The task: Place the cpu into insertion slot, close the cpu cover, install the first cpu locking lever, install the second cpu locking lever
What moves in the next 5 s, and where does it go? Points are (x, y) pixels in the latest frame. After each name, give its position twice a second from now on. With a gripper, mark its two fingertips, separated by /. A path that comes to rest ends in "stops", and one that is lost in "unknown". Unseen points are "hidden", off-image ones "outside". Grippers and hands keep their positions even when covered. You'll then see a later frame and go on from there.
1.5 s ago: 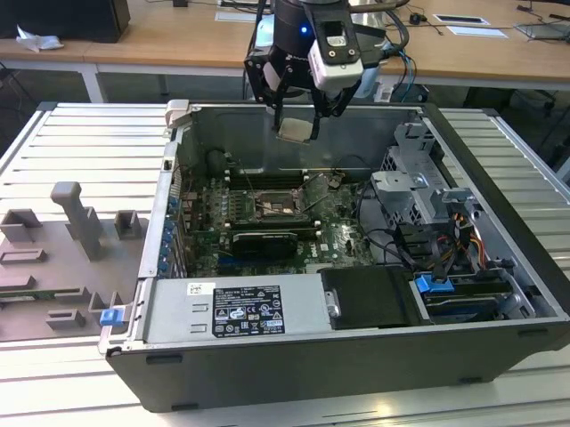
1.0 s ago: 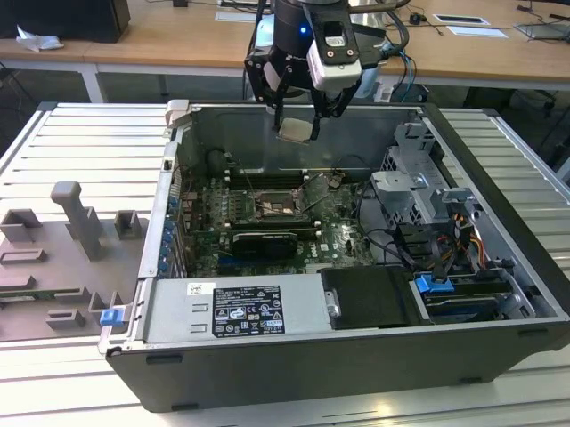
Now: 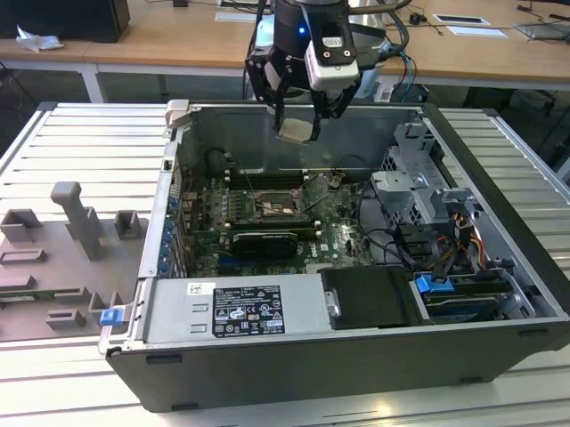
gripper: (313, 140)/(282, 133) (313, 141)/(282, 133) (313, 141)/(283, 133) (313, 143)/(283, 134) (312, 145)/(282, 137) (312, 147)/(282, 139) stops

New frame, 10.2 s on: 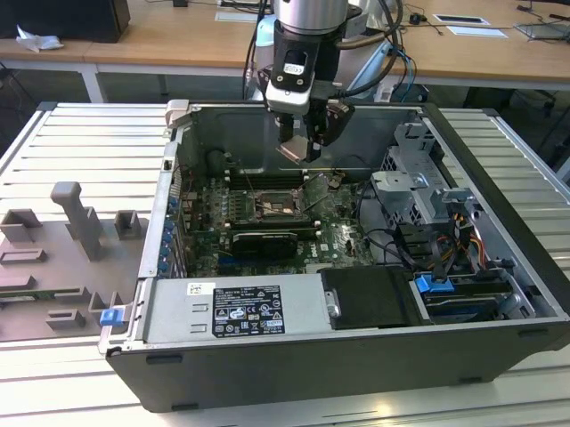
silver CPU chip: (297, 149) (297, 151) (297, 152) (297, 153) (297, 154) (297, 155) (297, 156) (297, 157) stops
gripper: (311, 162)/(288, 147) (311, 163)/(289, 148) (311, 165)/(290, 149) (311, 165)/(290, 149) (311, 166)/(290, 150) (310, 167)/(290, 151) (310, 169)/(291, 152) (310, 170)/(291, 153) stops

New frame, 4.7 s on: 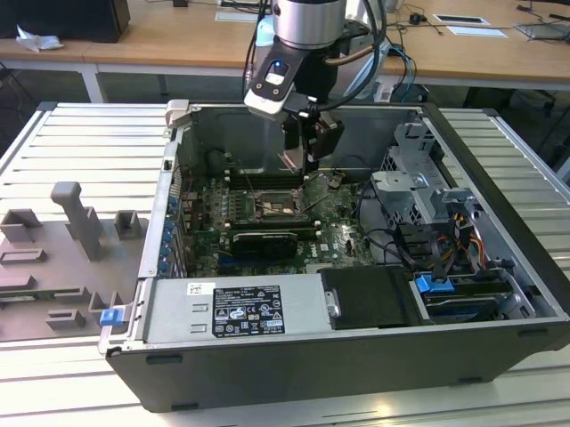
silver CPU chip: (297, 160) (298, 162) (298, 163) (298, 164) (298, 166) (297, 170) (296, 174) (294, 175) (292, 176) stops
gripper: (309, 173)/(293, 155) (309, 174)/(294, 155) (308, 175)/(295, 156) (308, 176)/(296, 157) (308, 180)/(297, 161) (307, 183)/(296, 163) (305, 187)/(296, 167) (300, 189)/(292, 170) (298, 191)/(290, 171) stops

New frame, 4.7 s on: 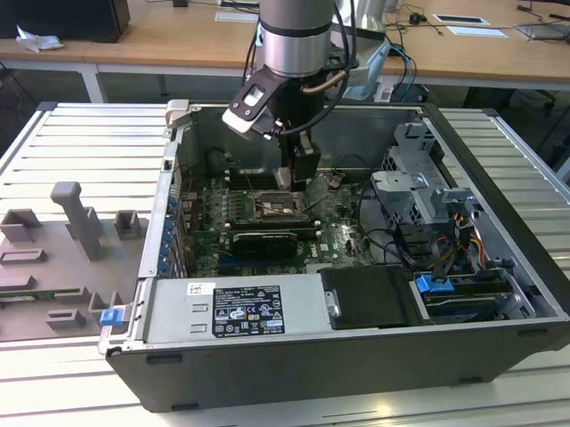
silver CPU chip: (289, 178) (289, 179) (288, 181) (288, 182) (288, 182) (288, 184) (287, 185) (287, 186) (285, 187) (282, 189) (280, 193)
gripper: (298, 192)/(289, 173) (297, 194)/(289, 174) (296, 195)/(288, 176) (296, 196)/(288, 177) (296, 197)/(288, 178) (296, 198)/(288, 179) (296, 199)/(288, 180) (295, 200)/(288, 181) (294, 202)/(287, 182) (291, 204)/(284, 184) (288, 208)/(282, 189)

